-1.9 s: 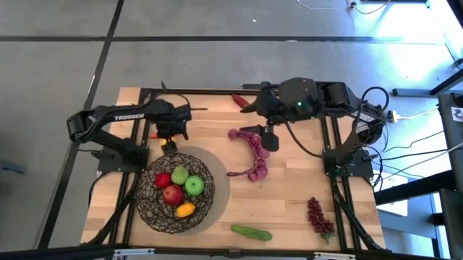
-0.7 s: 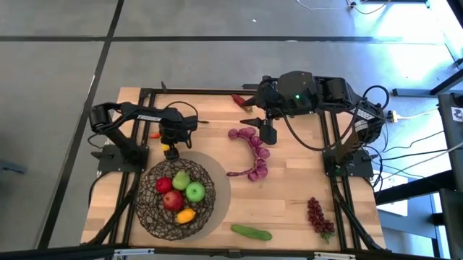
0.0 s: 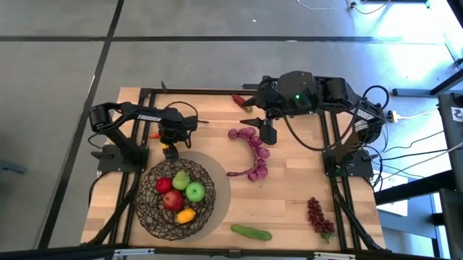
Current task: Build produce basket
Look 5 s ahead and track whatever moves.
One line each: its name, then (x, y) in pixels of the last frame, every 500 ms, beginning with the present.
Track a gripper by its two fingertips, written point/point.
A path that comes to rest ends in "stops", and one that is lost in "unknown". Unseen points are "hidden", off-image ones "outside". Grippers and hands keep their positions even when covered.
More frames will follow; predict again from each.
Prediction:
yellow lemon: (167, 145) (166, 143) (174, 155) (187, 176) (194, 201) (200, 208) stops
robot's left gripper: (164, 143)/(167, 153) (165, 143)/(166, 150) (174, 139)/(176, 147) (189, 178)/(187, 186) (195, 205)/(193, 213) (201, 206)/(199, 215) stops
robot's right gripper: (240, 122)/(241, 106) (240, 122)/(241, 106) (240, 122)/(241, 106) (242, 125)/(242, 110) (246, 143)/(242, 128) (246, 146)/(242, 131) (246, 146)/(242, 131) (246, 146)/(242, 130) (246, 146)/(242, 130) (256, 157)/(250, 142) (250, 155)/(246, 140)

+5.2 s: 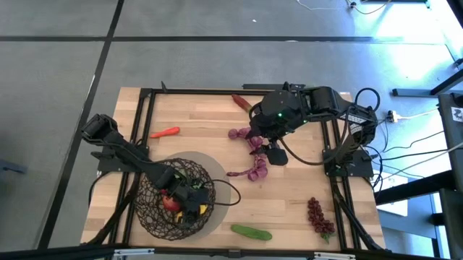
robot's left gripper: (200, 206)/(199, 216) (202, 204)/(200, 214) (204, 204)/(203, 217) (209, 162)/(213, 175) (204, 139)/(210, 150) (200, 121)/(205, 131) (190, 106)/(198, 114) stops
robot's right gripper: (250, 155)/(246, 140) (250, 155)/(246, 140) (250, 155)/(246, 140) (250, 155)/(246, 140) (242, 150)/(241, 136) (247, 105)/(254, 95) (247, 93)/(253, 85) (242, 103)/(248, 96) (241, 107)/(247, 100) (242, 107)/(247, 101) (243, 109)/(246, 105)

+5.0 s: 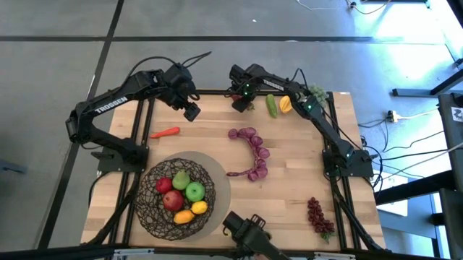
dark red chili pepper: (242, 102) (242, 104) (238, 105) (231, 105) (226, 106) (222, 108) (223, 108) (223, 108) (223, 108) (223, 108) (220, 111)
robot's left gripper: (190, 105)/(198, 112) (188, 104)/(196, 112) (180, 100)/(187, 108) (176, 103)/(182, 112) (190, 107)/(189, 121) (208, 105)/(205, 119) (220, 101)/(216, 112) (221, 95)/(216, 107) (221, 96)/(217, 107) (219, 101)/(218, 105) (218, 104)/(216, 107)
robot's right gripper: (243, 109)/(246, 105) (245, 108)/(248, 106) (243, 111)/(245, 108) (225, 115)/(226, 111) (222, 123)/(223, 119) (225, 114)/(227, 110) stops

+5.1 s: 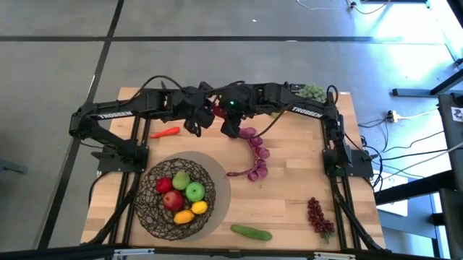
dark red chili pepper: (220, 111) (213, 116) (191, 135) (172, 157) (177, 174) (189, 176) (190, 177) (192, 179) (194, 180) stops
robot's left gripper: (215, 105)/(214, 108) (202, 109)/(200, 112) (183, 134)/(182, 137) (164, 155)/(163, 159) (169, 173)/(168, 176) (184, 177)/(184, 180) (182, 176)/(182, 178) (185, 177)/(183, 180) (187, 177)/(186, 180) (188, 175)/(186, 179) (190, 175)/(189, 179)
robot's right gripper: (225, 117)/(228, 109) (228, 116)/(231, 109) (233, 110)/(236, 102) (236, 110)/(239, 102) (235, 117)/(238, 108) stops

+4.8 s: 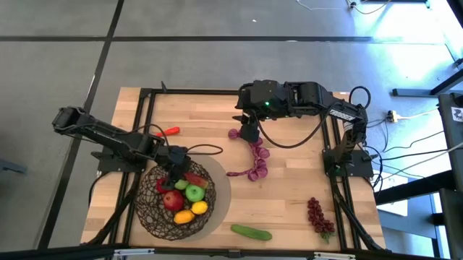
robot's left gripper: (189, 176)/(187, 180) (191, 174)/(189, 179) (189, 177)/(188, 183) (190, 176)/(188, 181) (190, 176)/(189, 181) (190, 178)/(188, 183) (187, 174)/(185, 180) (182, 167)/(180, 173) (182, 143)/(183, 149) (177, 128)/(180, 133) (164, 121)/(169, 124)
robot's right gripper: (233, 118)/(235, 109) (233, 118)/(235, 109) (233, 118)/(235, 109) (233, 118)/(235, 109) (233, 118)/(235, 109) (233, 118)/(235, 109) (233, 118)/(235, 109) (233, 119)/(235, 109) (252, 117)/(254, 108) (263, 117)/(267, 110) (263, 118)/(267, 111)

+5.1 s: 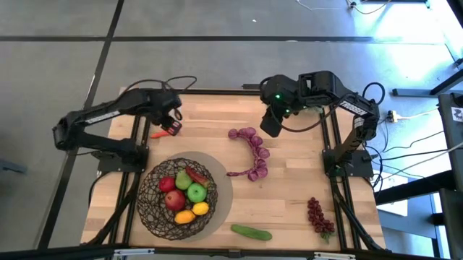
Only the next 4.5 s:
robot's left gripper: (164, 120)/(169, 123) (170, 123)/(173, 127) (172, 125)/(174, 129) (170, 121)/(173, 126) (180, 119)/(182, 124) (181, 118)/(183, 123) (181, 118)/(183, 123) (186, 118)/(187, 124) stops
robot's right gripper: (263, 118)/(267, 111) (263, 121)/(266, 114) (263, 130)/(265, 122) (284, 151)/(289, 146) (303, 172)/(311, 169) (278, 124)/(285, 122) (278, 100)/(285, 101) (283, 99)/(290, 100) stops

